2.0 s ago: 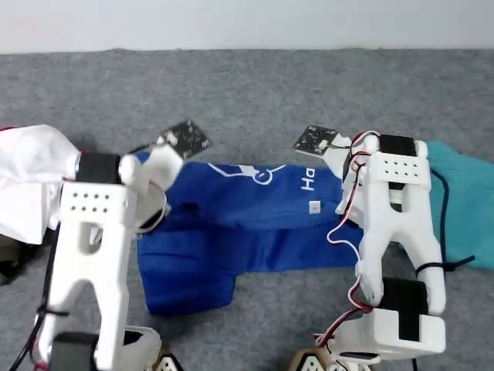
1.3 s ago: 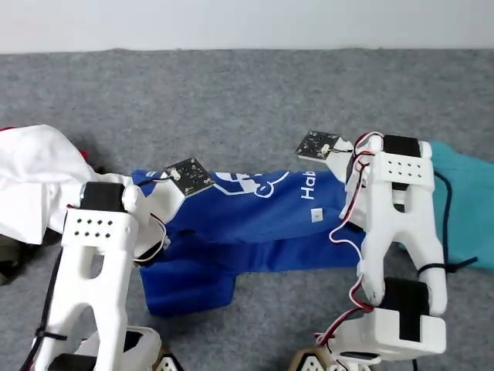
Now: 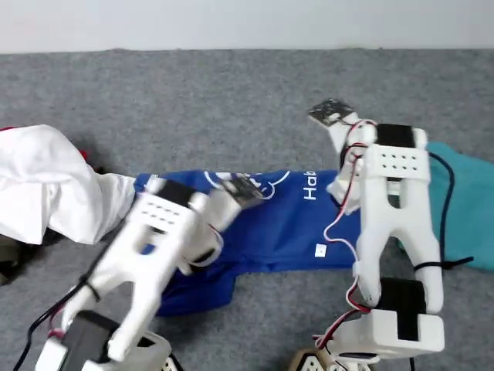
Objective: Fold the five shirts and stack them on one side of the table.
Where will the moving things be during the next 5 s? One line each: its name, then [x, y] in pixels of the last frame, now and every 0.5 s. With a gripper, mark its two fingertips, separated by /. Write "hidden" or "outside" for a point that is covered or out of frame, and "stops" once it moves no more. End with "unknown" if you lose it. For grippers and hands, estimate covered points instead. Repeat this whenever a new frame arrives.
left gripper: [179, 254]/[193, 263] [189, 255]/[203, 264] [184, 252]/[196, 261] [187, 253]/[199, 261] [190, 253]/[202, 261] [198, 258]/[208, 266] [221, 283]/[229, 292] [208, 257]/[219, 264] [170, 208]/[183, 212] [165, 200]/[177, 203] [157, 197]/[169, 200]
right gripper: [352, 213]/[366, 206] [370, 215]/[382, 209] [371, 215]/[383, 209] [372, 215]/[383, 209] [372, 216]/[383, 210] [372, 216]/[384, 210] [372, 216]/[384, 210] [372, 216]/[384, 210] [358, 210]/[370, 206] [350, 210]/[361, 207] [357, 209]/[367, 207]

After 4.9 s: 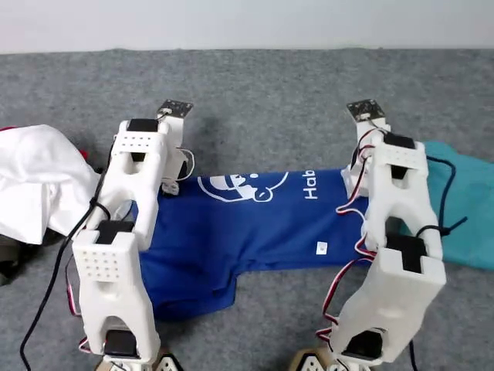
blue printed t-shirt: [244, 232] [244, 232] [244, 232] [244, 232] [244, 232] [244, 232] [243, 234] [245, 231] [250, 225] [255, 223] [255, 223]
left gripper: [160, 201]/[171, 203] [148, 182]/[161, 185] [90, 189]/[103, 190] [8, 220]/[19, 216] outside outside outside outside outside outside outside
right gripper: [360, 207]/[370, 206] [345, 219]/[355, 215] [317, 249]/[326, 244] [245, 260]/[255, 251] [188, 309]/[195, 294] [177, 319]/[184, 302] [171, 314]/[174, 306] [169, 289]/[172, 284] [188, 250]/[191, 246] [211, 209]/[215, 206] [183, 230]/[192, 221]

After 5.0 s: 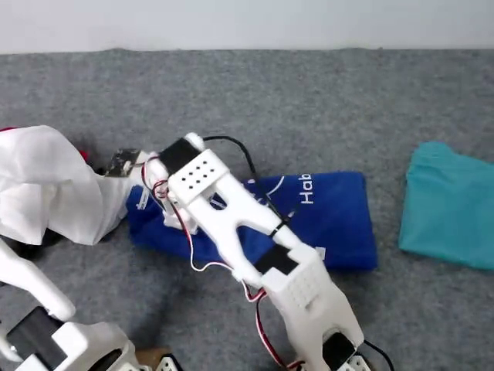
blue printed t-shirt: [255, 223] [255, 223] [255, 223] [255, 223] [255, 223] [255, 223] [255, 223] [263, 221] [283, 217] [269, 218] [241, 218]
right gripper: [183, 230]/[192, 221] [201, 206]/[211, 198] [199, 223]/[209, 215] [202, 206]/[211, 198] [292, 202]/[304, 197] [334, 215]/[350, 213] [352, 222]/[367, 220] [365, 220]/[373, 218] [388, 212]/[392, 212] [341, 200]/[345, 199] [257, 205]/[261, 202]

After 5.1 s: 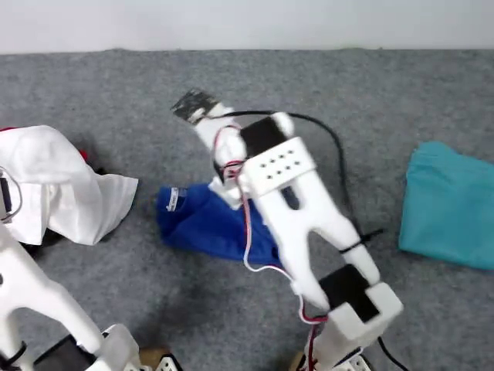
blue printed t-shirt: [235, 218] [226, 220] [223, 220] [223, 220] [223, 223] stops
right gripper: [239, 206]/[243, 203] [198, 220]/[203, 215] [206, 213]/[215, 207] [240, 210]/[252, 203] [203, 230]/[213, 222] [188, 240]/[197, 231] [193, 248]/[202, 240] [196, 246]/[205, 237] [178, 273]/[186, 264] [196, 241]/[205, 232] [198, 237]/[208, 228]

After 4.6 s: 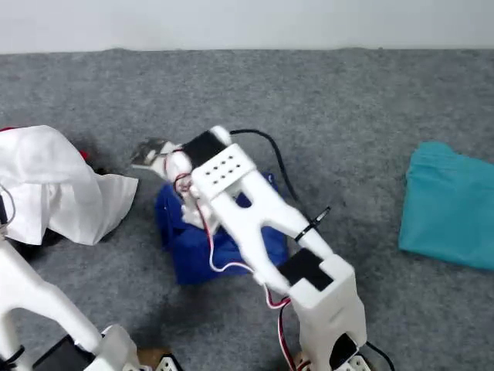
right gripper: [202, 231]/[211, 223] [198, 238]/[207, 229] [189, 250]/[198, 242] [176, 273]/[184, 263] [212, 252]/[222, 243] [224, 245]/[233, 237] [211, 237]/[220, 228] [182, 231]/[191, 220] [167, 217]/[178, 206] [166, 216]/[172, 210] [166, 203]/[170, 199]

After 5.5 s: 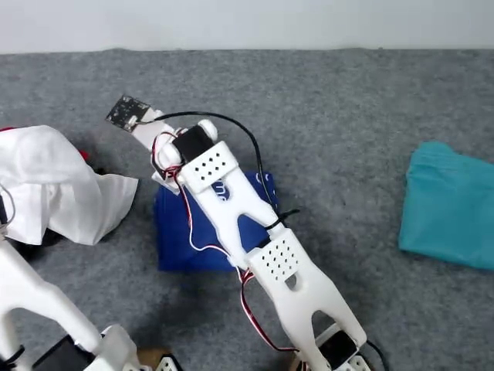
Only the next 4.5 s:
blue printed t-shirt: [220, 223] [220, 221] [220, 221] [220, 221] [226, 221] [240, 219] [259, 214] [257, 203] stops
left gripper: outside outside outside outside outside outside [25, 241]/[32, 238] [57, 248]/[65, 246] [62, 249]/[69, 248] [62, 247]/[69, 246]
right gripper: [171, 191]/[175, 187] [203, 199]/[211, 193] [237, 220]/[247, 215] [247, 244]/[257, 239] [253, 244]/[262, 239] [279, 227]/[287, 221] [310, 211]/[315, 202] [309, 191]/[312, 182] [298, 185]/[306, 179] [269, 193]/[278, 194]

